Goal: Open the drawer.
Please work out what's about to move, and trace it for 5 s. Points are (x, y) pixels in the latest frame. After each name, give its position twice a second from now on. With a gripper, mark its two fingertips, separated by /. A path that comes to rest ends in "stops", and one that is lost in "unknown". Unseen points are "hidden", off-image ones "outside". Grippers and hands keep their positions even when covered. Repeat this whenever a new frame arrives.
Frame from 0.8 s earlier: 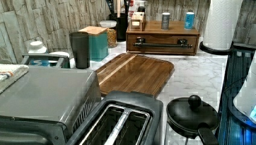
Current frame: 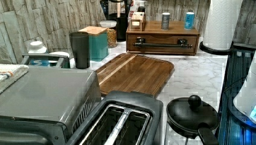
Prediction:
black robot gripper: (108, 19)/(127, 16) (127, 28)/(139, 23) (144, 32)/(150, 26) (152, 34)/(157, 27) (155, 40)/(159, 32) (155, 41)/(159, 33) (155, 41)/(159, 33) (155, 42)/(159, 34) (158, 50)/(161, 40) (162, 56)/(164, 46) (165, 58)/(166, 48)

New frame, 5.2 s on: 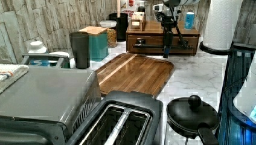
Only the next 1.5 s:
wooden drawer with black handle: (162, 43) (163, 46) (164, 49) (165, 52)
black robot gripper: (165, 58)/(166, 48) (164, 64)/(166, 54) (163, 71)/(165, 59) (162, 77)/(164, 65)

